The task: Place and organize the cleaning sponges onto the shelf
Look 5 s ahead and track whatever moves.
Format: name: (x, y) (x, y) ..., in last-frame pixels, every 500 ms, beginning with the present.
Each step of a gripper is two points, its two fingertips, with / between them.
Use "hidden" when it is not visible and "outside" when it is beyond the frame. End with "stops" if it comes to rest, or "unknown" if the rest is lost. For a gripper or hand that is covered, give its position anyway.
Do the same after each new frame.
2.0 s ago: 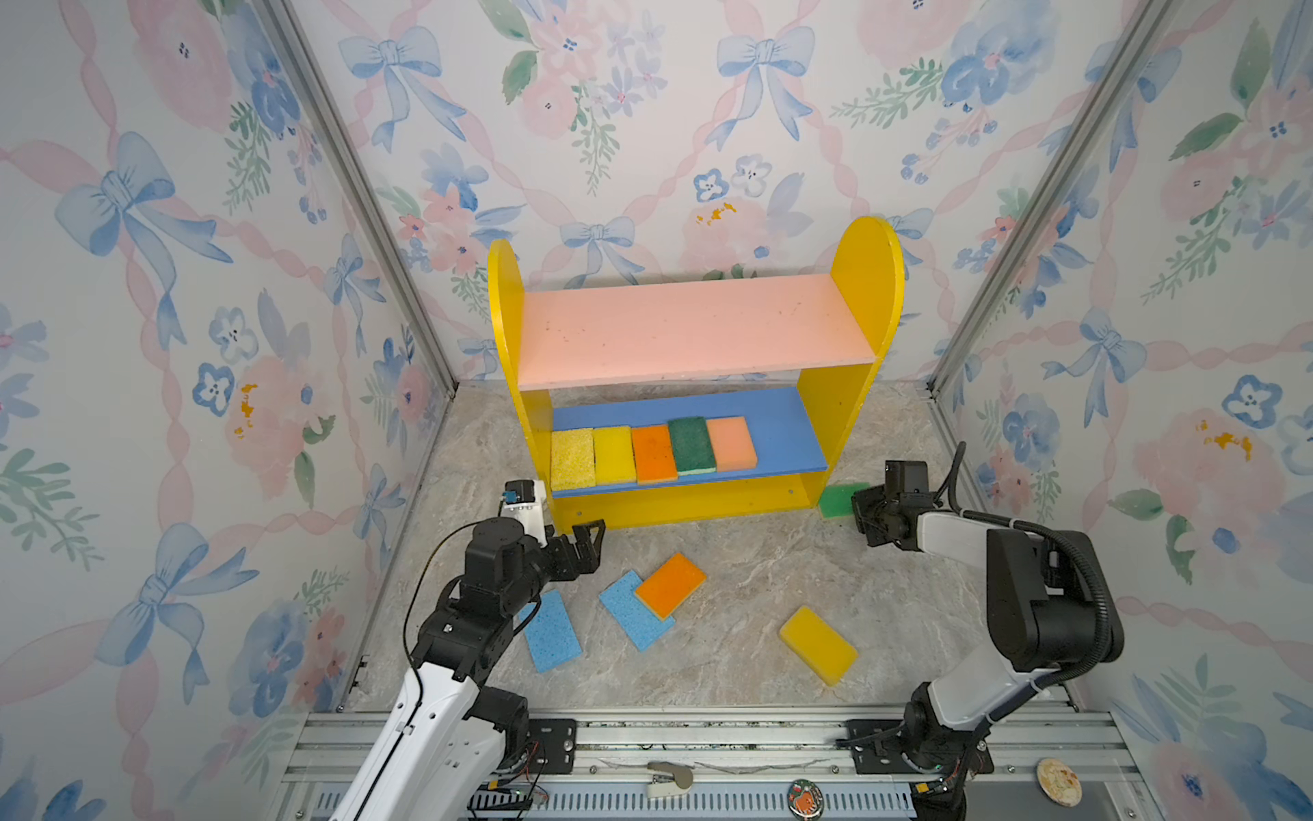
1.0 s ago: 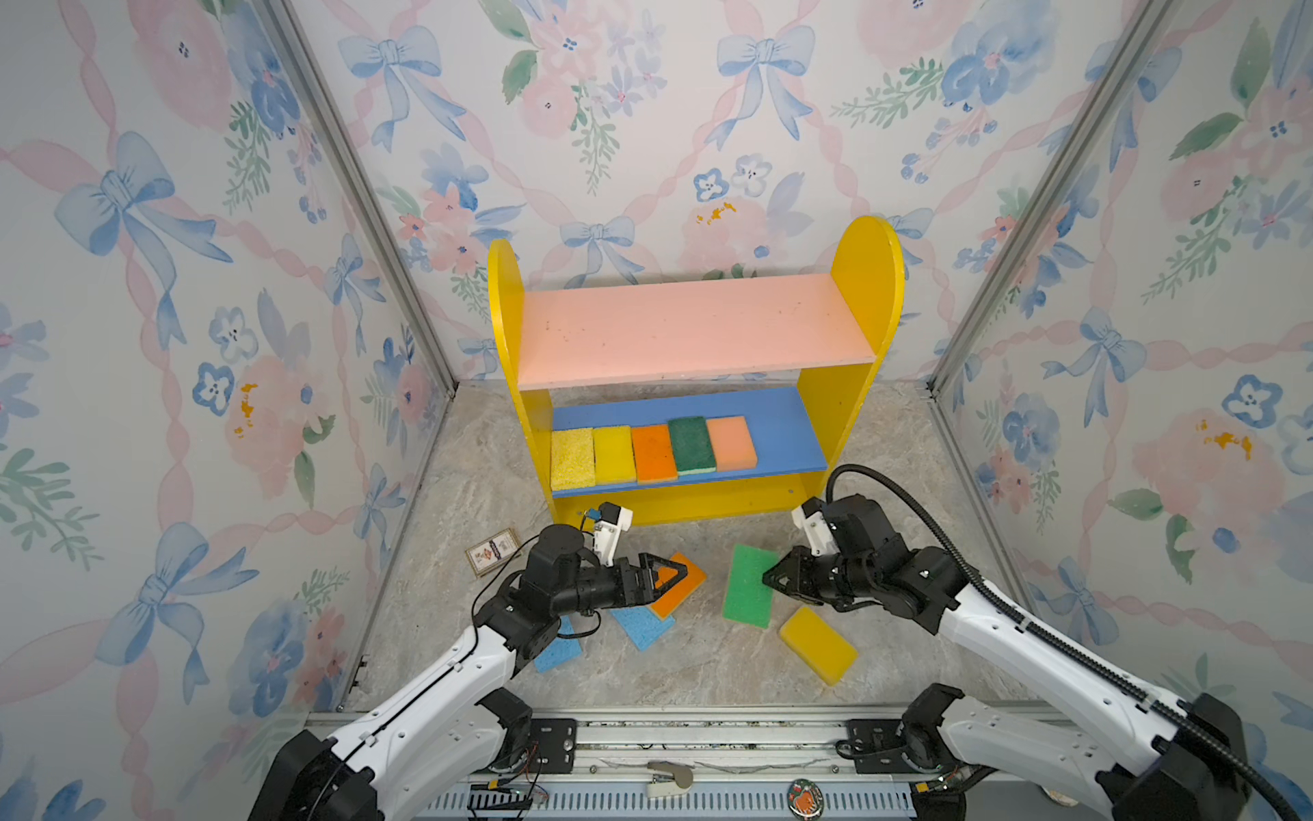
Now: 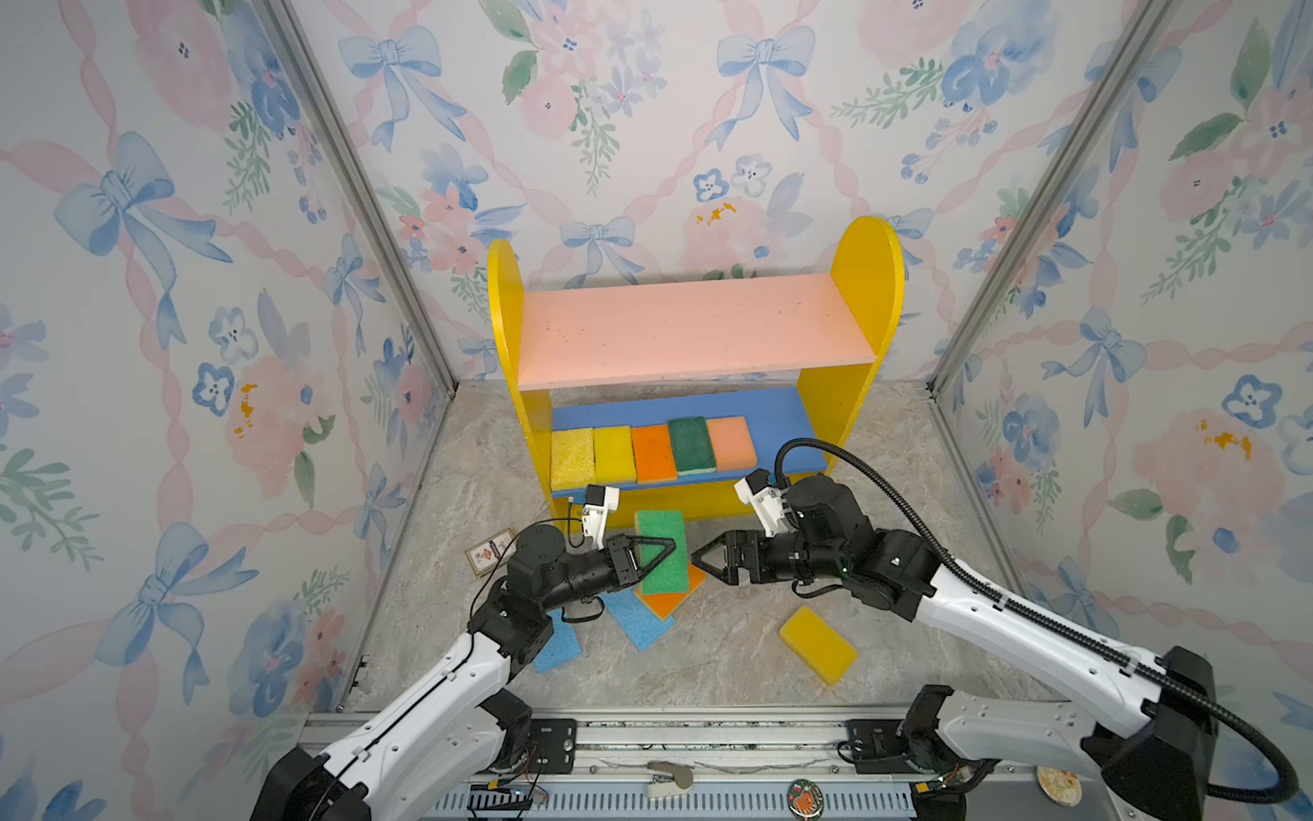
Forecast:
green sponge: (661, 552) (657, 537) (653, 530) (644, 490) (629, 395) (572, 356) (552, 344) (556, 345) (555, 344) (554, 343) hidden
robot's left gripper: (672, 547)/(673, 546) (668, 531)/(668, 530) (663, 524)/(663, 523) (639, 515)/(641, 507) (588, 524)/(616, 517) (582, 539)/(620, 537) (581, 540)/(621, 539) (581, 540)/(621, 539) (582, 481)/(619, 484) (643, 368)/(684, 370) (658, 333)/(703, 330)
robot's right gripper: (693, 559)/(728, 557) (676, 567)/(697, 561) (667, 562)/(675, 561) (680, 549)/(684, 549) (664, 439)/(668, 439) (577, 382)/(583, 383) (560, 351)/(579, 362) (582, 347)/(614, 359) (629, 404)/(664, 403) (756, 445)/(785, 447) (782, 448)/(807, 453)

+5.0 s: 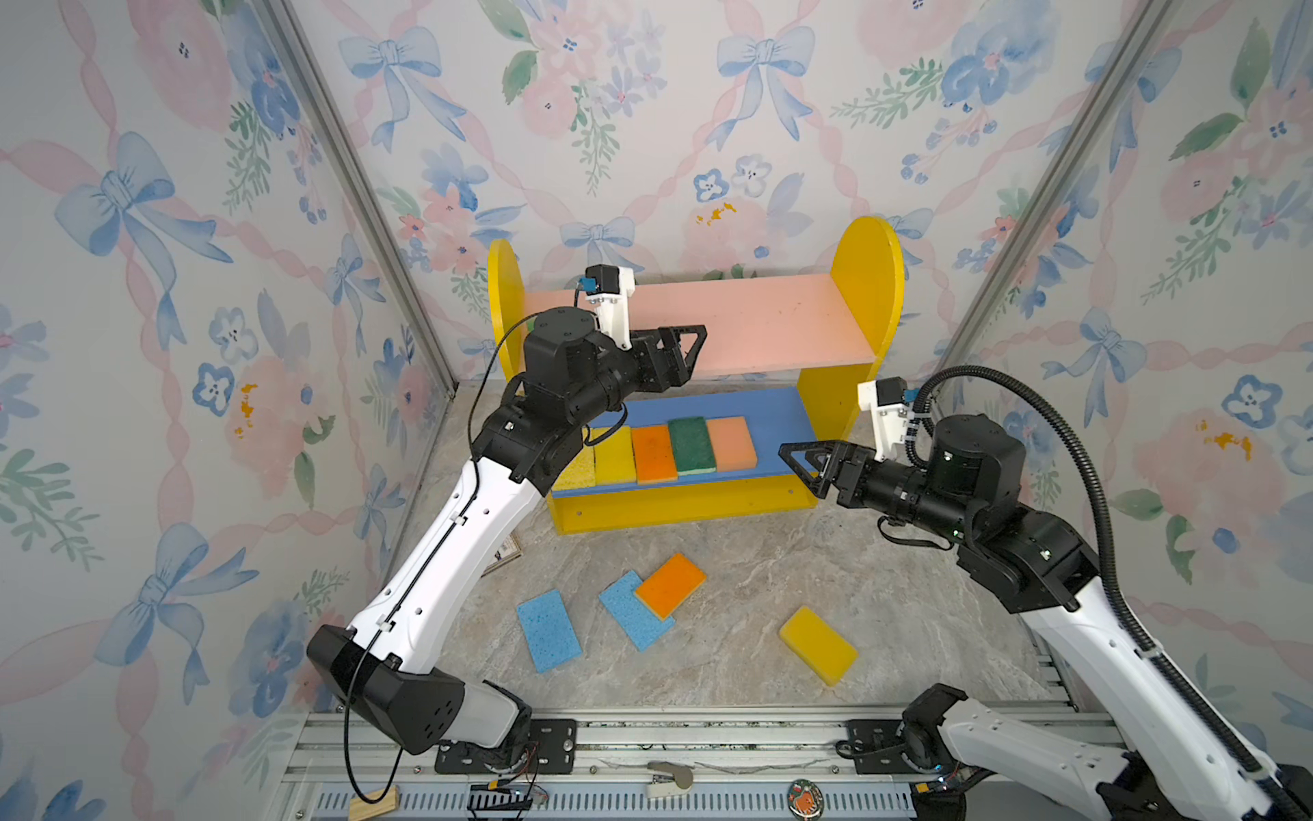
yellow sponge: (819, 644) (819, 644) (819, 644) (819, 644) (819, 644) (819, 644) (819, 644) (808, 633) (791, 613) (742, 593) (719, 589)
robot's left gripper: (658, 333)/(703, 330) (623, 322)/(667, 318) (615, 320)/(660, 317) (660, 322)/(708, 328) (655, 532)/(695, 541) (637, 575)/(674, 573) (632, 572)/(666, 567) (630, 574)/(664, 569) (644, 587)/(676, 584) (689, 615)/(724, 622) (702, 604)/(720, 606)
robot's right gripper: (782, 448)/(807, 453) (786, 453)/(810, 458) (789, 452)/(813, 458) (810, 469)/(848, 474) (806, 598)/(859, 601) (781, 630)/(833, 618) (779, 644)/(827, 624) (787, 640)/(824, 628) (772, 597)/(803, 598) (718, 564)/(747, 568) (699, 565)/(726, 569)

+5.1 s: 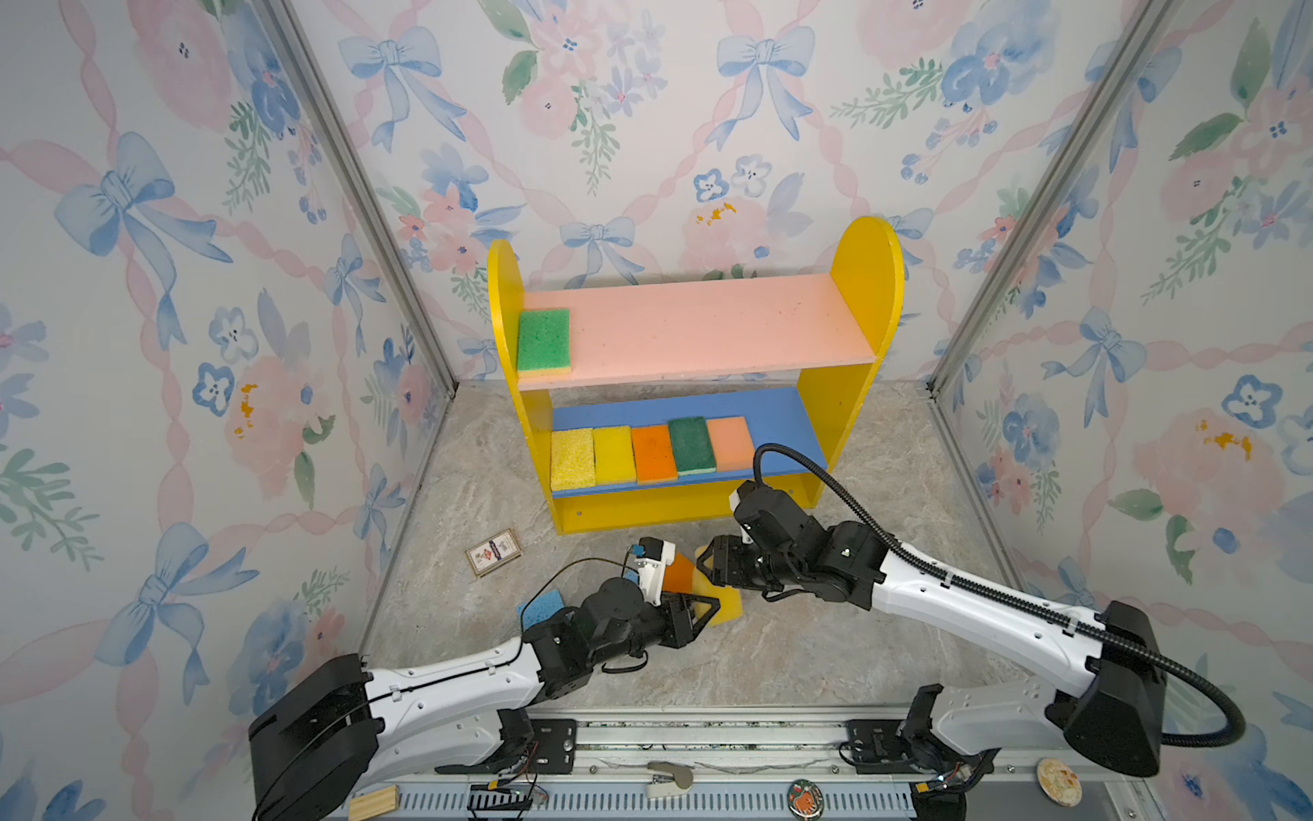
yellow sponge: (716, 589) (697, 557) (677, 540) (678, 538) (686, 513) (676, 443) (627, 354) (609, 337) stops
robot's left gripper: (705, 602)/(718, 603) (683, 572)/(689, 571) (678, 565)/(679, 563) (678, 564)/(678, 562) (663, 561)/(664, 559) (615, 559)/(639, 558) (598, 562)/(628, 565) stops
robot's right gripper: (697, 565)/(725, 568) (722, 540)/(762, 543) (694, 574)/(717, 568) (688, 566)/(700, 564) (700, 551)/(708, 549) (686, 457)/(696, 456) (633, 367)/(645, 370) (617, 348)/(630, 355) (606, 342)/(634, 350) (610, 350)/(648, 350) (604, 351)/(629, 353)

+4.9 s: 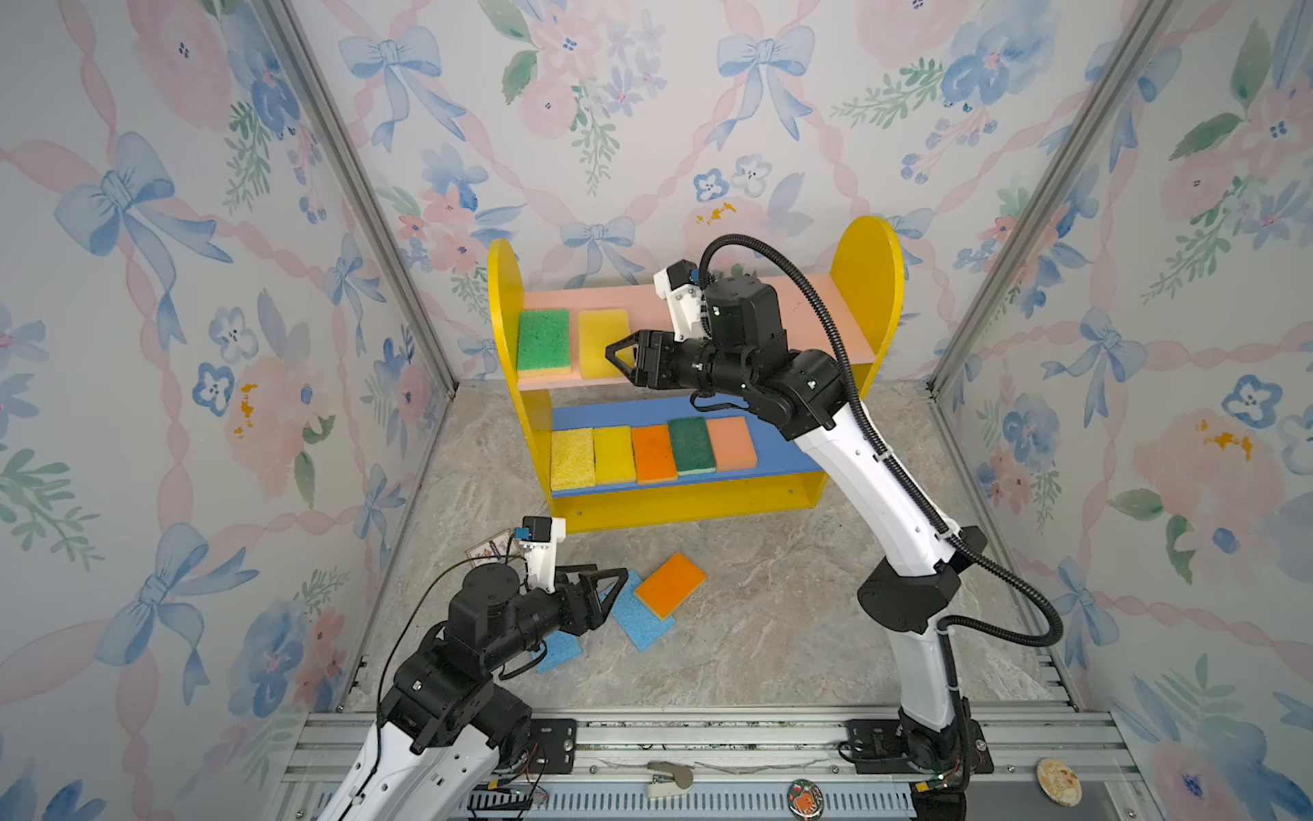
orange sponge: (671, 585) (671, 585) (671, 585) (671, 585) (671, 585) (671, 585) (671, 585) (669, 582) (669, 581) (683, 573) (697, 548)
robot's right gripper: (606, 353)/(632, 354) (598, 345)/(621, 347) (608, 342)/(645, 345) (684, 439)/(726, 429) (731, 619)/(770, 624) (691, 617)/(719, 632) (663, 607)/(677, 625) (666, 597)/(676, 616) (658, 588)/(668, 606) (680, 584)/(684, 588) (704, 566)/(712, 563)

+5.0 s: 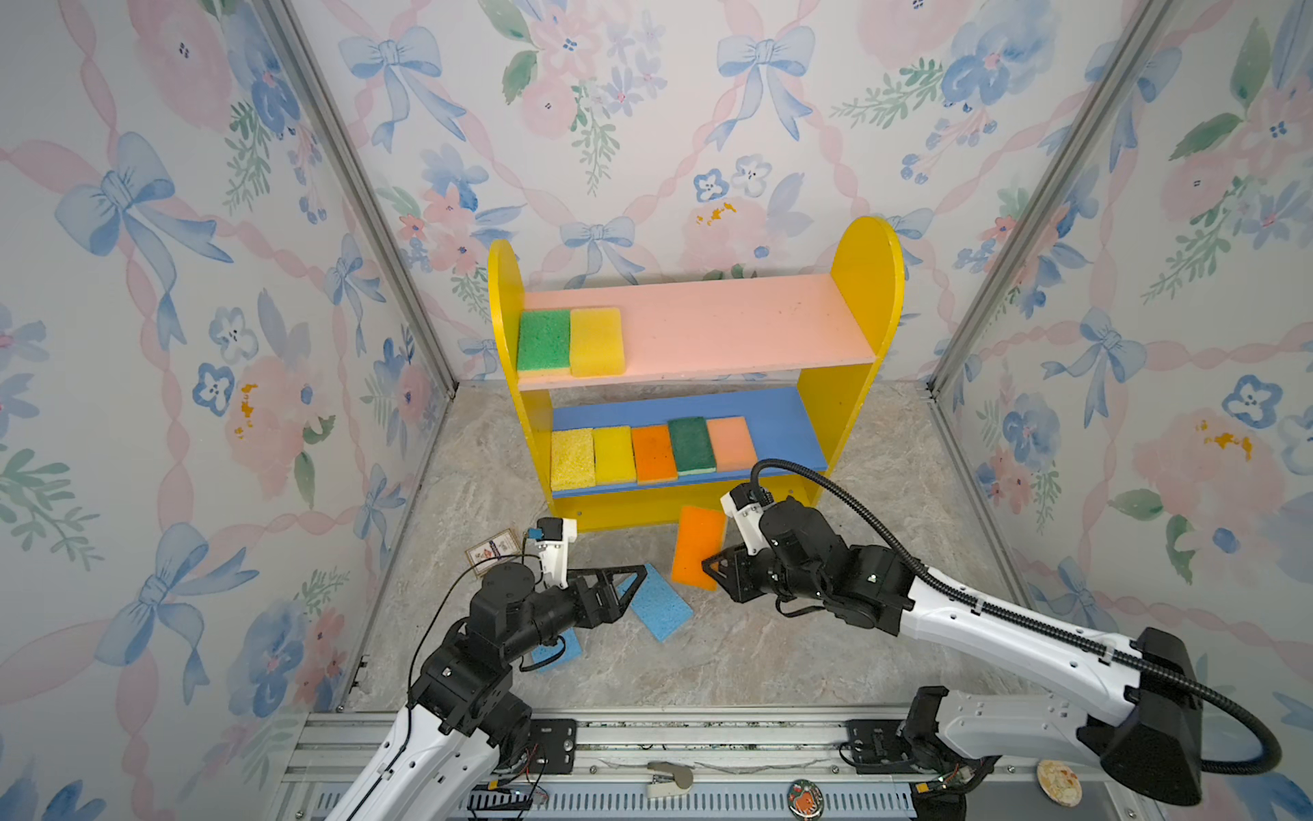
orange sponge: (697, 548) (687, 548) (677, 552) (674, 541) (663, 515) (663, 513) (665, 511) (700, 417) (677, 328) (657, 333) (650, 335)
robot's left gripper: (611, 572)/(644, 570) (645, 548)/(656, 551) (657, 543)/(659, 545) (655, 533)/(656, 533) (644, 510)/(644, 509) (645, 509)/(645, 509) (645, 509)/(646, 508) (603, 510)/(631, 513) (592, 531)/(630, 535) stops
robot's right gripper: (704, 566)/(712, 563) (701, 566)/(706, 561) (691, 572)/(695, 566) (695, 555)/(714, 543) (686, 558)/(700, 550) (683, 544)/(691, 540) (684, 542)/(687, 541) (716, 448)/(719, 448) (691, 358)/(696, 359) (666, 348)/(676, 352) (674, 342)/(698, 349)

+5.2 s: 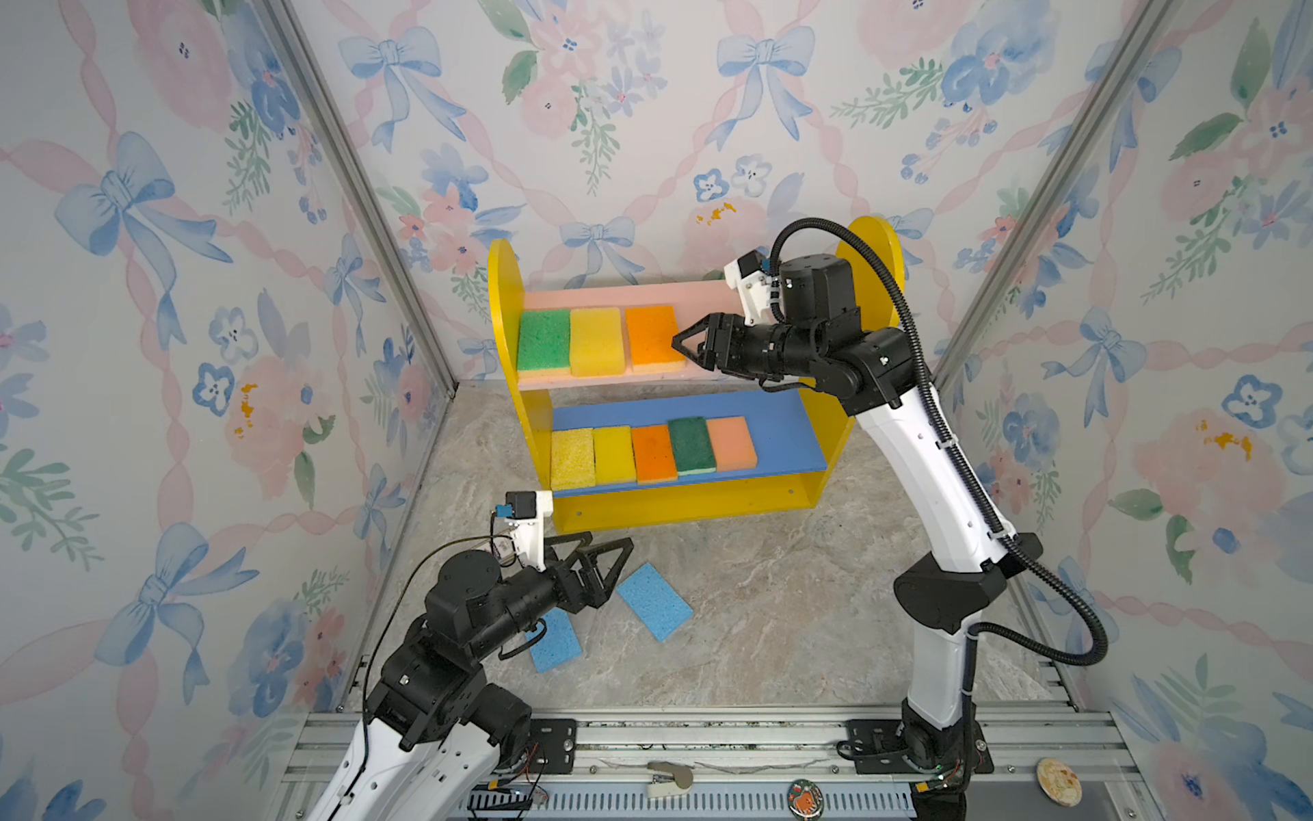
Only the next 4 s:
robot's left gripper: (591, 536)/(630, 542) (587, 540)/(628, 548) (585, 541)/(626, 549) (585, 541)/(625, 549) (585, 548)/(625, 550) (574, 566)/(613, 554) (561, 577)/(602, 560) stops
robot's right gripper: (675, 341)/(699, 348) (654, 335)/(676, 342) (647, 333)/(670, 342) (660, 332)/(695, 339) (714, 455)/(757, 440) (689, 624)/(733, 593) (634, 642)/(675, 607) (636, 637)/(676, 603) (642, 627)/(683, 593)

